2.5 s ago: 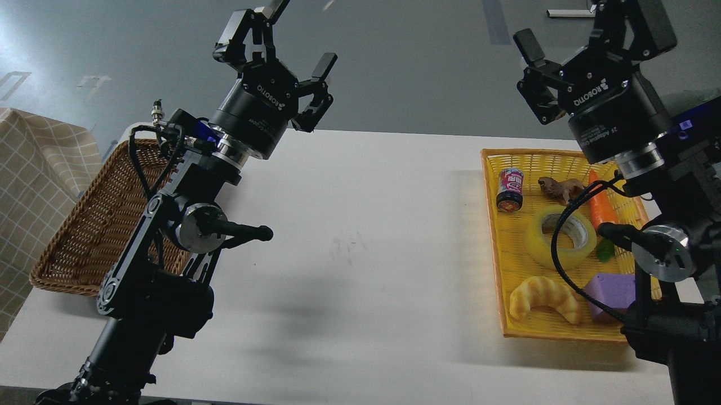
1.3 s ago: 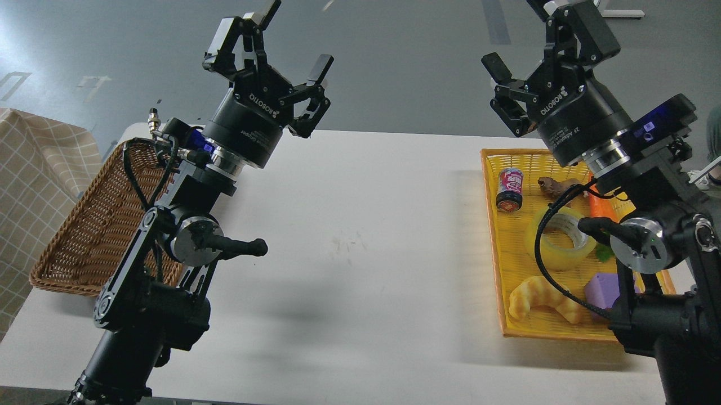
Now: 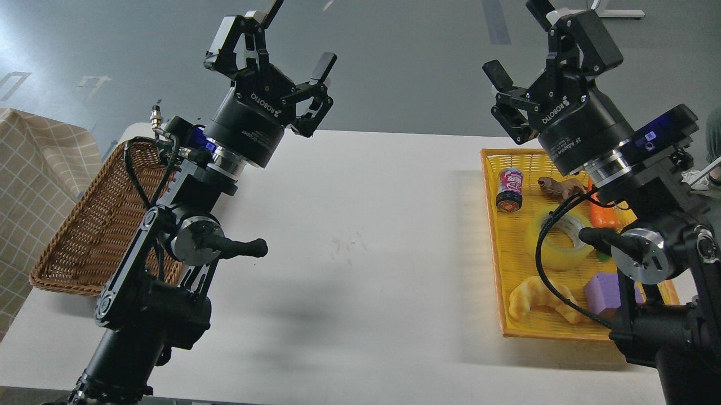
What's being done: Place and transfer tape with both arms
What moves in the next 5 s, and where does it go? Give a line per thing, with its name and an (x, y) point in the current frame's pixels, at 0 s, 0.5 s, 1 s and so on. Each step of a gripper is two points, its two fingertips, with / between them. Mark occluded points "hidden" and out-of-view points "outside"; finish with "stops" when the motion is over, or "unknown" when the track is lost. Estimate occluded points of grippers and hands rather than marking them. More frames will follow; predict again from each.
robot's left gripper: outside/(327, 51) outside/(331, 49) outside/(328, 50) outside/(322, 44) outside/(318, 47) (264, 5)/(316, 54) (264, 16)/(315, 64) (262, 23)/(313, 70) (258, 24)/(309, 70) (254, 27)/(304, 73) (247, 31)/(298, 75)
robot's right gripper: outside/(490, 59) outside/(514, 45) (602, 39)/(618, 73) (658, 38)/(661, 77) (621, 170)/(662, 188) (584, 201)/(623, 211) (596, 221)/(635, 229) (583, 218)/(619, 224) (568, 219)/(598, 222) (567, 227)/(599, 230) (563, 234)/(595, 237)

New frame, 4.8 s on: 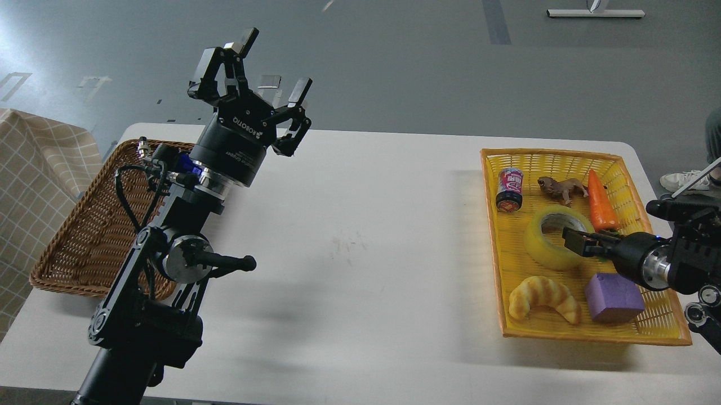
yellow tape roll: (561, 237) (560, 238) (558, 238) (560, 241) (563, 242) (527, 199) (479, 149) (403, 173) (383, 200) (371, 218) (365, 234)
robot's left gripper: (252, 30)/(303, 75) (246, 31)/(297, 76) (245, 42)/(295, 85) (245, 43)/(295, 86) (245, 44)/(295, 87) (246, 44)/(295, 87) (244, 44)/(294, 87) (231, 39)/(283, 81) (219, 46)/(272, 87) (213, 46)/(267, 87) (214, 48)/(267, 89)
robot's right gripper: (563, 232)/(595, 235) (565, 237)/(591, 240) (567, 239)/(586, 241) (570, 246)/(582, 248) (578, 240)/(587, 241) (578, 213)/(586, 215) (542, 114)/(550, 115) (419, 162)/(426, 160) (382, 211)/(389, 209) (367, 219)/(374, 217) (375, 225)/(388, 222)

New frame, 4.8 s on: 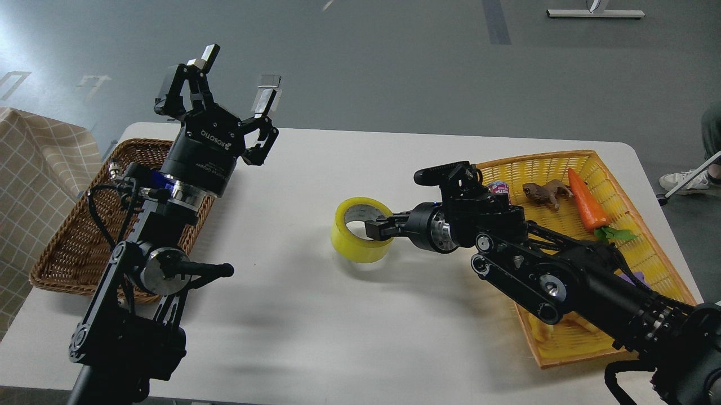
yellow tape roll: (364, 230) (369, 241) (390, 249) stops
robot's left gripper: (214, 48)/(266, 88) (208, 48)/(261, 88) (210, 51)/(263, 91) (198, 37)/(250, 79) (190, 2)/(249, 48) outside/(242, 32) outside/(257, 37) (344, 51)/(327, 72) (412, 159)/(375, 143) (415, 191)/(379, 170) (413, 213)/(378, 192)
robot's right gripper: (376, 222)/(384, 221) (374, 216)/(395, 213) (374, 153)/(413, 158) (448, 62)/(480, 83) outside/(548, 22) outside/(514, 33) outside/(510, 33) outside/(510, 32) outside/(510, 19) outside/(510, 19) outside/(512, 24)

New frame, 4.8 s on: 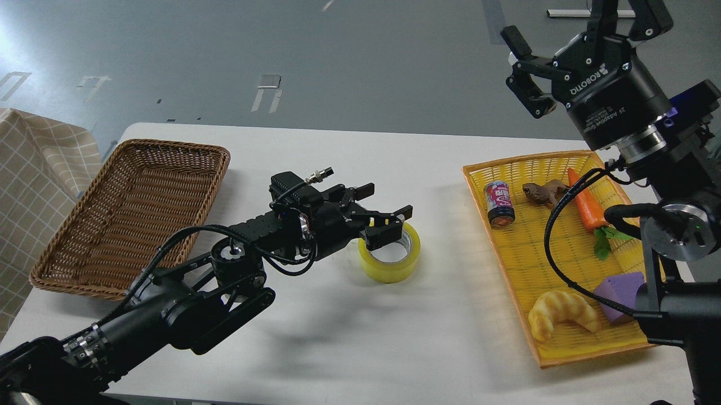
yellow tape roll: (390, 249) (390, 249) (390, 249) (390, 249) (393, 253) (392, 260) (382, 250) (365, 231) (298, 207) (208, 175) (142, 185)
robot's left gripper: (411, 210)/(376, 189) (411, 224)/(377, 201) (400, 226)/(367, 203) (397, 238)/(367, 215) (392, 236)/(379, 226) (388, 238)/(383, 233) (389, 233)/(385, 230) (362, 206)/(358, 202) (300, 183)/(297, 178) (189, 145)/(184, 140) (123, 155)/(115, 150)
robot's right gripper: outside/(510, 23) outside/(514, 24) outside/(515, 24) outside/(513, 31) outside/(515, 45) outside/(516, 58) (574, 0)/(517, 61) (574, 7)/(518, 66) (572, 19)/(516, 76) (566, 33)/(514, 88) (557, 46)/(508, 100)

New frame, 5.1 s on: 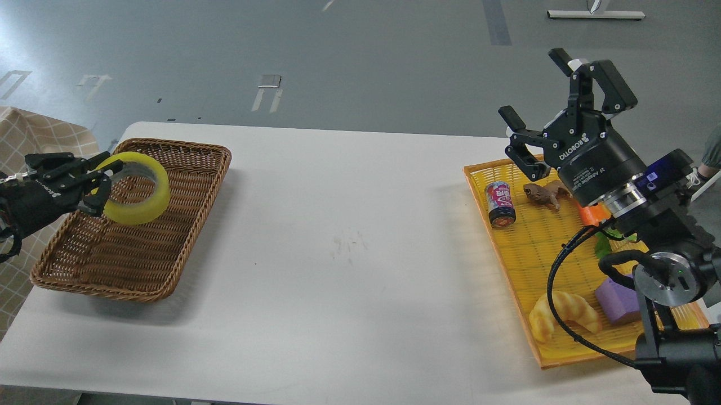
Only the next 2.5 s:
yellow tape roll: (132, 188) (128, 201) (132, 213) (133, 218) stops
robot's left gripper: (118, 165)/(111, 160) (113, 179)/(103, 174) (122, 198)/(88, 183) (115, 163)/(70, 157) (152, 19)/(137, 48) outside
robot's right gripper: (554, 52)/(506, 105) (552, 67)/(505, 119) (552, 74)/(506, 125) (552, 80)/(507, 130) (556, 72)/(513, 123) (566, 49)/(525, 102)

